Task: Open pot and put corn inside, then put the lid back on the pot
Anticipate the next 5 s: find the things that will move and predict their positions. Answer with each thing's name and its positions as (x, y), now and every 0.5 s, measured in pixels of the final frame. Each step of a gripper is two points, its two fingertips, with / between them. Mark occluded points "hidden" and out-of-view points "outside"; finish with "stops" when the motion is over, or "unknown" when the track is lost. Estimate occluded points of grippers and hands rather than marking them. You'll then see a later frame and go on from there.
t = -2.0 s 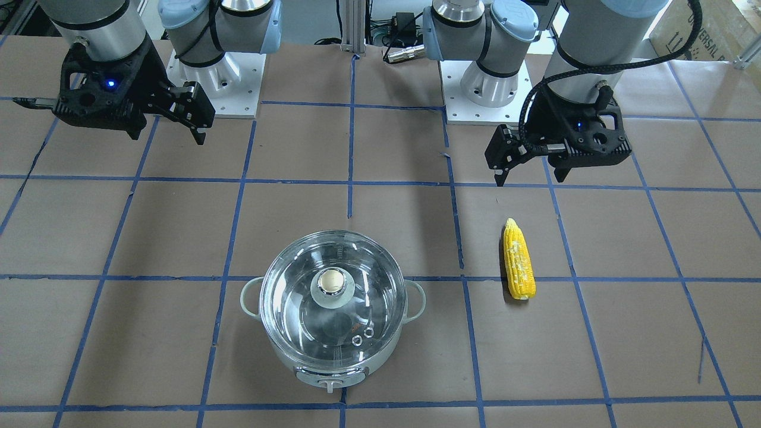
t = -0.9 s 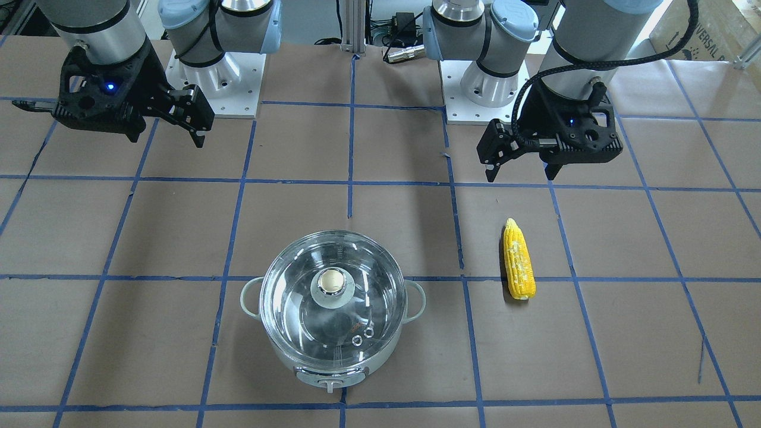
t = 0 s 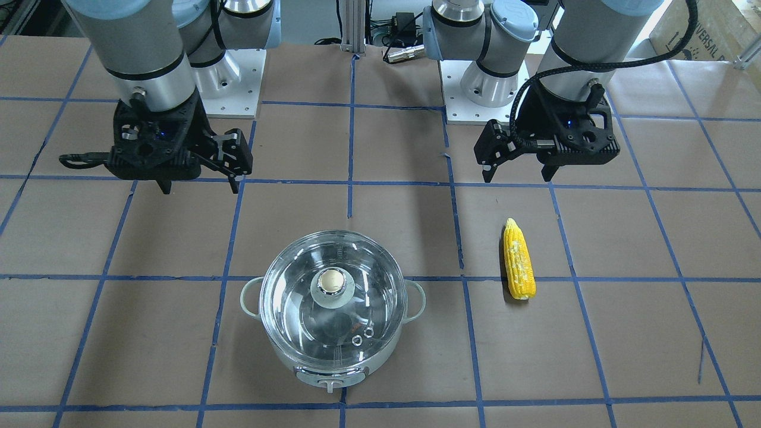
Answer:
glass pot lid: (332, 296) (332, 296) (332, 296) (332, 296) (332, 296) (331, 296) (330, 297) (328, 298) (321, 292) (288, 287) (207, 280)
robot's left gripper: (542, 178)/(488, 179) (542, 175)/(489, 177) (541, 175)/(487, 177) (540, 172)/(487, 175) (534, 174)/(482, 178) (548, 190)/(495, 189) (543, 265)/(498, 263) (547, 284)/(504, 283) (548, 283)/(506, 282) (540, 277)/(499, 276) (536, 274)/(497, 273)
robot's right gripper: (233, 190)/(170, 189) (307, 229)/(245, 238) (345, 257)/(288, 270) (349, 272)/(294, 285) (350, 282)/(298, 295) (346, 285)/(302, 297) (342, 288)/(307, 296) (339, 288)/(310, 296) (339, 285)/(309, 293) (304, 279)/(270, 287) (185, 287)/(145, 290)

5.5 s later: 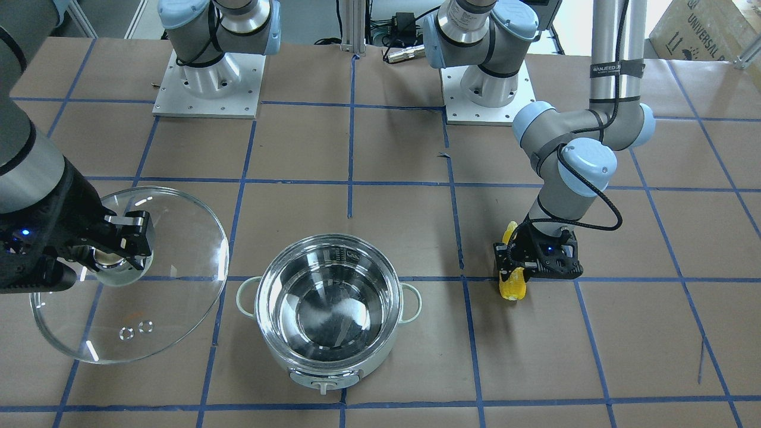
glass pot lid: (131, 275) (138, 233) (145, 199) (150, 186) (154, 173) (155, 169) (154, 170) (155, 172) (177, 186) (213, 213) (256, 247)
yellow corn cob: (512, 263) (515, 232) (501, 214) (448, 231) (394, 248) (367, 269) (353, 291) (340, 311) stops
robot's left gripper: (524, 278)/(504, 277) (529, 261)/(519, 261) (516, 221)/(507, 222) (464, 224)/(455, 226) (400, 260)/(391, 262) (370, 299)/(360, 302) (359, 315)/(349, 318) (376, 308)/(330, 319) (423, 297)/(366, 298) (509, 224)/(457, 222) (547, 169)/(496, 170)
robot's right gripper: (140, 264)/(99, 265) (137, 225)/(97, 226) (157, 181)/(120, 182) (166, 155)/(131, 155) (166, 154)/(131, 155) (165, 157)/(129, 157) (165, 158)/(129, 158) (164, 158)/(129, 159) (178, 164)/(142, 164) (245, 206)/(212, 208) (281, 240)/(249, 242)

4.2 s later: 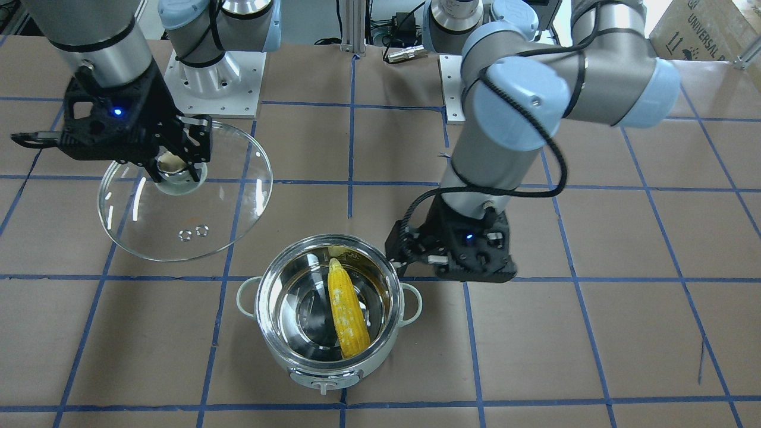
glass pot lid: (184, 190) (227, 225) (271, 259) (302, 281) (316, 286) (328, 290) (328, 291) (328, 293) stops
robot's left gripper: (456, 279)/(399, 276) (529, 199)/(478, 199) (551, 165)/(500, 166) (560, 163)/(507, 165) (558, 165)/(506, 167) (556, 166)/(504, 168) (557, 165)/(505, 167) (556, 164)/(504, 166) (554, 164)/(502, 166) (547, 164)/(496, 165) (545, 164)/(495, 164)
robot's right gripper: (196, 177)/(161, 177) (264, 217)/(232, 219) (290, 251)/(259, 254) (315, 265)/(284, 270) (330, 273)/(300, 278) (341, 275)/(312, 280) (343, 277)/(314, 282) (343, 281)/(314, 287) (347, 289)/(318, 294) stops

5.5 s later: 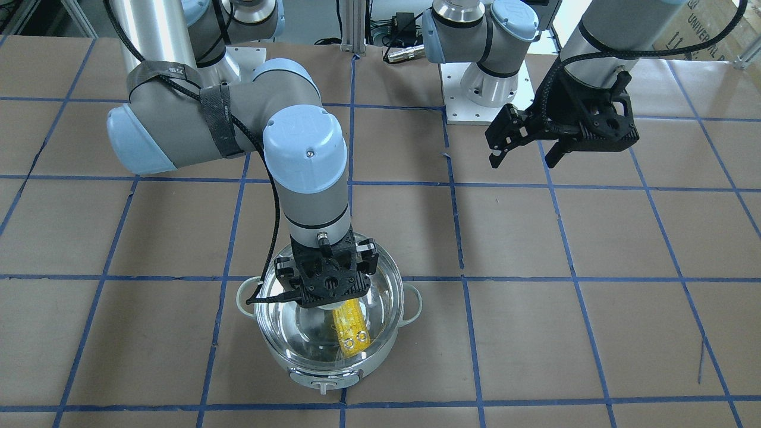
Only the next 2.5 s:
robot's left gripper: (545, 164)/(495, 165) (546, 164)/(495, 165) (546, 164)/(496, 165) (545, 162)/(495, 163) (544, 138)/(493, 138) (544, 128)/(493, 128)
robot's right gripper: (348, 288)/(313, 295) (357, 284)/(303, 295) (326, 294)/(268, 302) (254, 261)/(190, 266) (220, 204)/(156, 205) (207, 143)/(145, 143)

